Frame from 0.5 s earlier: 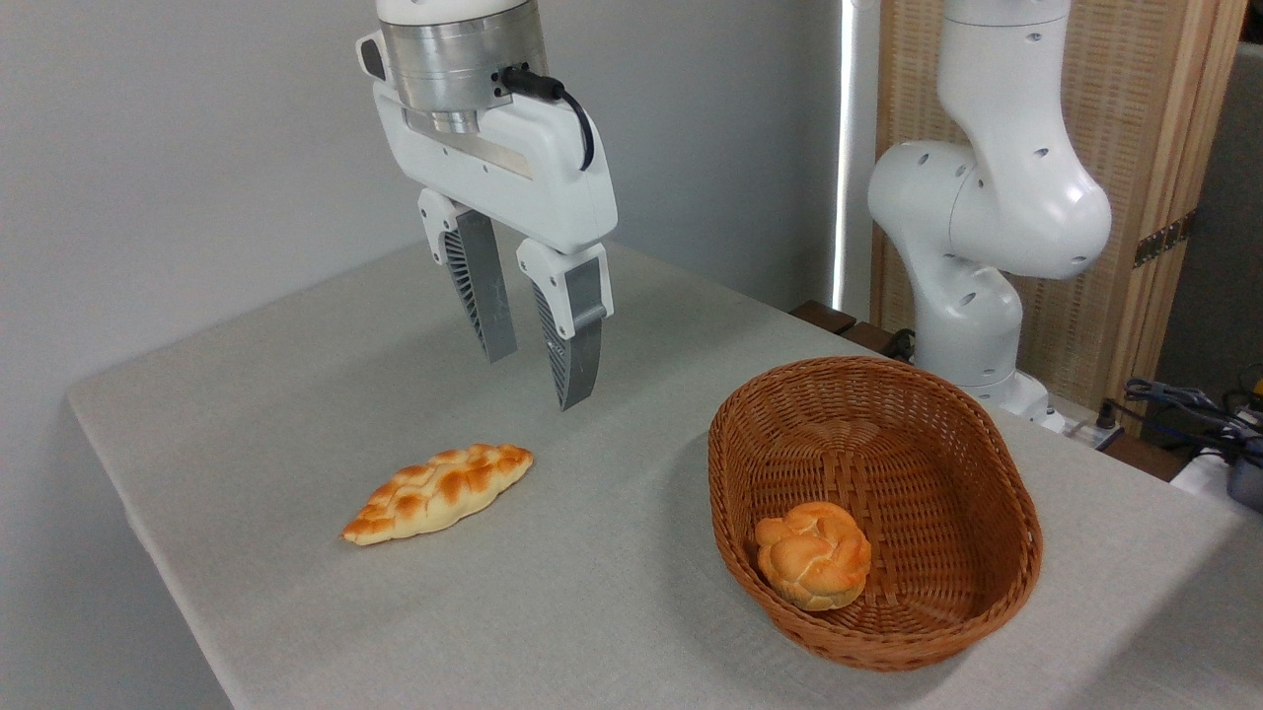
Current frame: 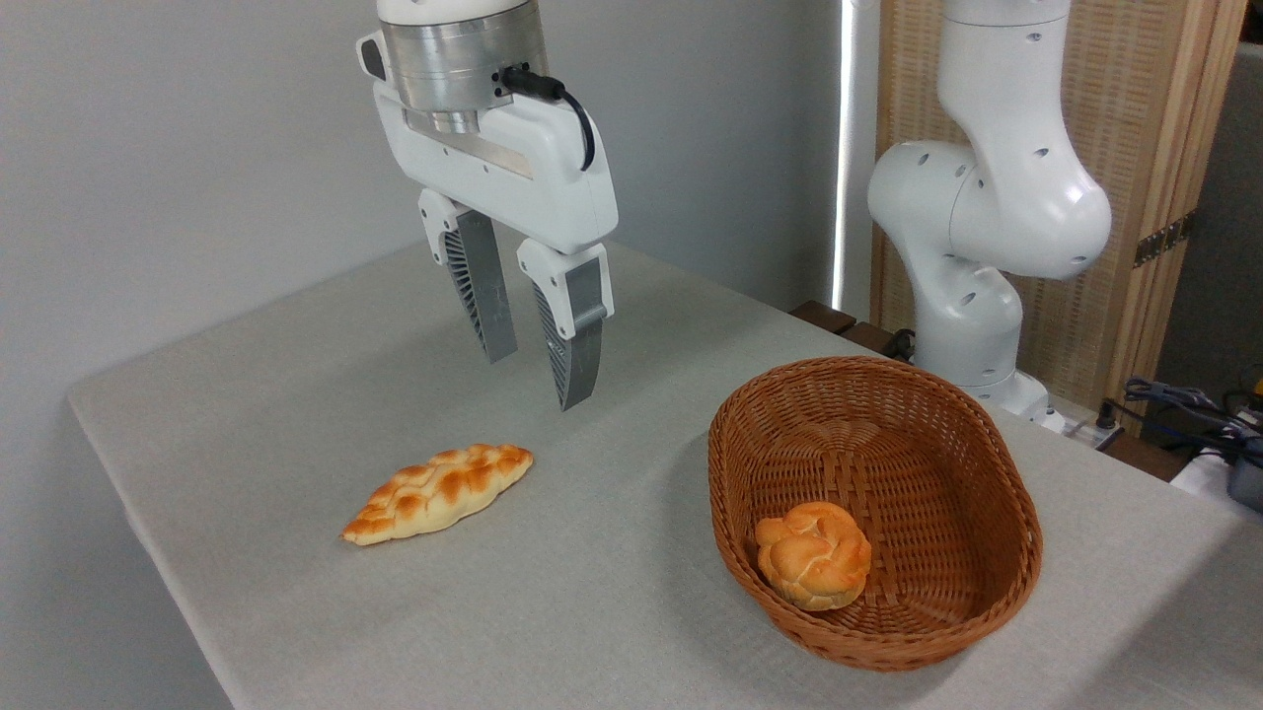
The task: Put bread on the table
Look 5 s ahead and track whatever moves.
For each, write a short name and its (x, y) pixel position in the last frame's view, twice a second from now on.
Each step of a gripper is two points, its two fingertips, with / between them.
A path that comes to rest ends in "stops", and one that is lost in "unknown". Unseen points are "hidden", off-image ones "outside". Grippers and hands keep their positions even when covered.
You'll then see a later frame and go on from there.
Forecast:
round golden bread roll: (813, 556) (813, 556) (813, 556) (813, 556) (813, 556) (813, 558) (811, 555) (811, 554) (768, 531) (714, 502) (660, 473)
robot gripper: (499, 357)/(574, 404) (578, 372)/(645, 425) (657, 388)/(715, 447) (736, 424)/(787, 485) (776, 491)/(813, 552) (793, 513)/(825, 572) (798, 523)/(822, 569) (799, 525)/(821, 570) (758, 500)/(776, 543) (706, 469)/(720, 508) (654, 438)/(664, 474)

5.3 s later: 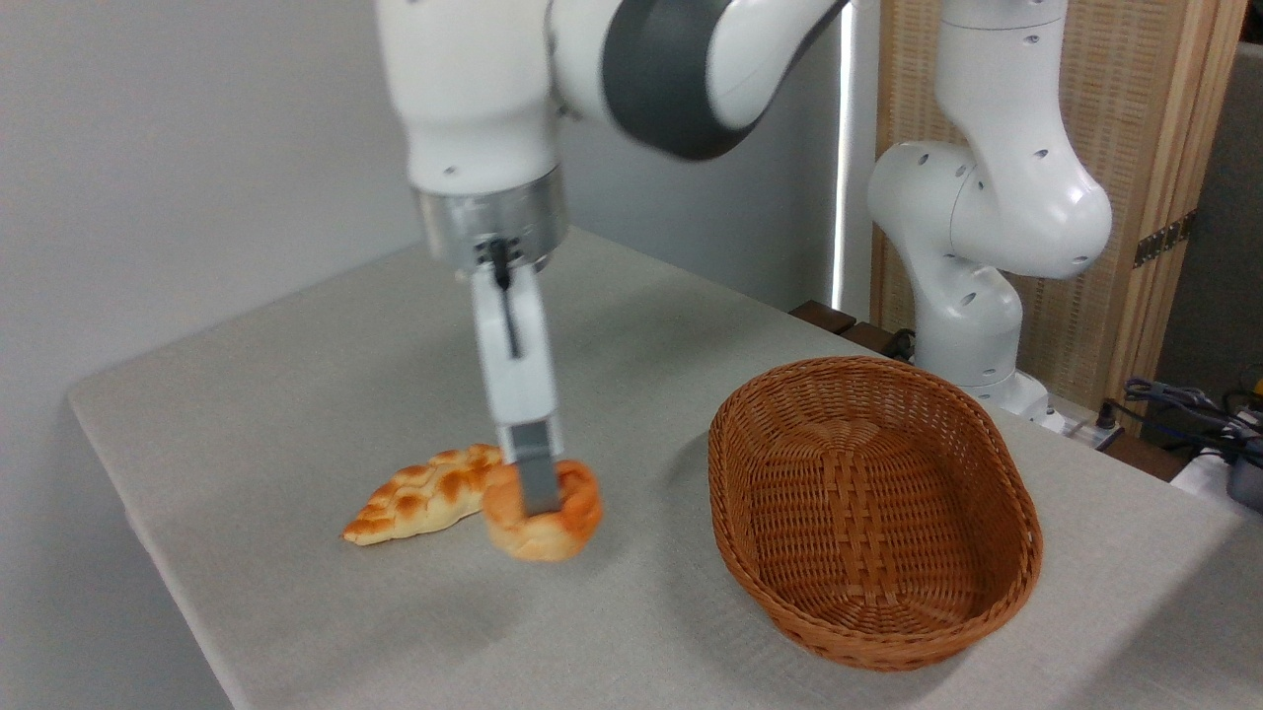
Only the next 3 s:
round golden bread roll: (541, 509) (509, 536) (480, 560) stops
robot gripper: (539, 471)/(543, 511) (512, 487)/(509, 545) (485, 498)/(478, 572) (481, 421)/(514, 480) (483, 370)/(555, 421) (485, 370)/(562, 419) (491, 371)/(566, 420)

